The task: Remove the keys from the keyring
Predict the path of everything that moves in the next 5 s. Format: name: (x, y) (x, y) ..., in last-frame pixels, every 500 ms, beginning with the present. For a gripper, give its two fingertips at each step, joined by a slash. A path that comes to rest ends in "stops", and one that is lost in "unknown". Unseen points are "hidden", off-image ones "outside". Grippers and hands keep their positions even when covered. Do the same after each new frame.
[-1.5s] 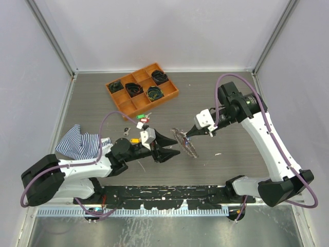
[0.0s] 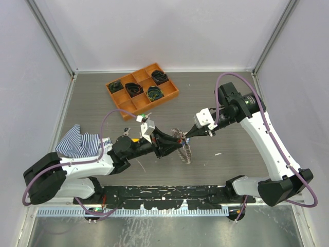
large keyring with many small metal rings: (182, 146) (182, 147) (182, 148) (182, 149) (182, 148) (182, 150) (182, 151) (185, 150) (187, 153) (188, 151) (183, 146)
key with red tag: (180, 142) (180, 142) (180, 143) (179, 144) (178, 144) (178, 144) (181, 148) (186, 148) (188, 148) (189, 149) (185, 145)
robot's left gripper: (181, 140)/(182, 144) (180, 142)/(181, 146) (181, 142)/(182, 146) (179, 144)/(180, 147) (176, 144)/(178, 147) (177, 142)/(179, 146) (174, 145)/(179, 156) (170, 150)/(174, 162) (169, 144)/(172, 154) (176, 144)/(176, 152) (179, 142)/(178, 150)
robot's right gripper: (185, 136)/(185, 136) (185, 137)/(185, 137) (185, 138)/(185, 138) (185, 139)/(185, 139) (185, 139)/(185, 139) (183, 140)/(183, 140) (183, 142)/(183, 142) (188, 143)/(188, 143) (191, 142)/(191, 142) (192, 142)/(192, 142) (186, 137)/(186, 137)

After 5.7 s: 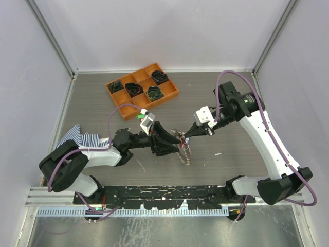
robot's left gripper: (180, 142)/(179, 148) (183, 141)/(182, 146) (185, 144)/(184, 148) (184, 146)/(183, 149) (183, 147)/(182, 149) (182, 149)/(182, 152) (184, 149)/(183, 152) (187, 151)/(186, 154) (188, 151)/(187, 153) (186, 150)/(185, 153) (186, 149)/(185, 152)

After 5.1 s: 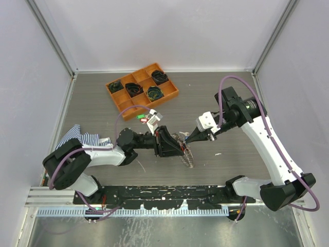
key with red tag: (182, 148) (183, 148) (183, 151) (177, 152) (178, 152) (178, 152) (177, 152) (176, 152) stops
robot's left gripper: (185, 150)/(184, 152) (184, 149)/(184, 151) (183, 149)/(183, 150) (177, 150)/(177, 150) (179, 151)/(179, 151) (179, 150)/(179, 150) (178, 148)/(179, 148) (178, 149)/(178, 149) (177, 150)/(177, 150) (177, 146)/(177, 147) (177, 147)/(177, 147)

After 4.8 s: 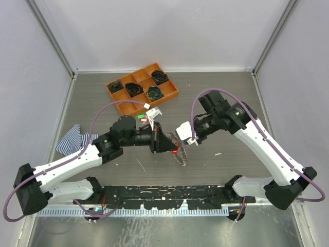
key with red tag: (176, 149) (174, 149) (172, 149) (169, 149) (168, 150) (168, 149) (169, 149) (171, 149) (172, 149) (174, 148) (176, 148)
robot's left gripper: (177, 146)/(177, 147) (176, 147)/(176, 148) (173, 146)/(173, 146) (171, 146)/(171, 147) (170, 148)/(170, 149) (169, 147)/(169, 148) (170, 146)/(171, 147) (171, 147)/(172, 147) (173, 148)/(173, 148) (167, 146)/(169, 153) (173, 142)/(176, 151)

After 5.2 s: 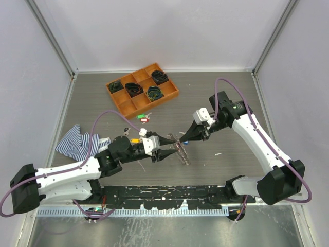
large keyring with many small metal rings: (178, 149) (177, 150) (177, 150) (176, 150) (171, 150) (163, 148) (168, 151) stops
key with red tag: (177, 147) (177, 149) (177, 148) (175, 148) (171, 147) (165, 145) (167, 145) stops
robot's left gripper: (175, 141)/(178, 149) (175, 138)/(177, 143) (177, 141)/(177, 142) (175, 141)/(175, 141) (172, 139)/(172, 139) (167, 139)/(167, 139) stops
robot's right gripper: (180, 140)/(180, 140) (179, 141)/(179, 141) (179, 141)/(179, 141) (180, 143)/(177, 136) (179, 140)/(175, 129) (175, 142)/(173, 133) (172, 139)/(170, 133) (171, 139)/(169, 134) (171, 138)/(169, 134) (170, 138)/(169, 136) (169, 138)/(169, 137)

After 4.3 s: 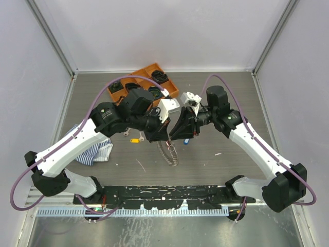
robot's left gripper: (168, 138)/(168, 139) (168, 138)/(169, 138) (168, 138)/(169, 138) (169, 138)/(169, 139) (167, 131)/(172, 138) (157, 133)/(163, 141) (166, 133)/(169, 136) (167, 136)/(168, 137) (169, 139)/(169, 140) (162, 137)/(164, 144) (167, 132)/(168, 137)

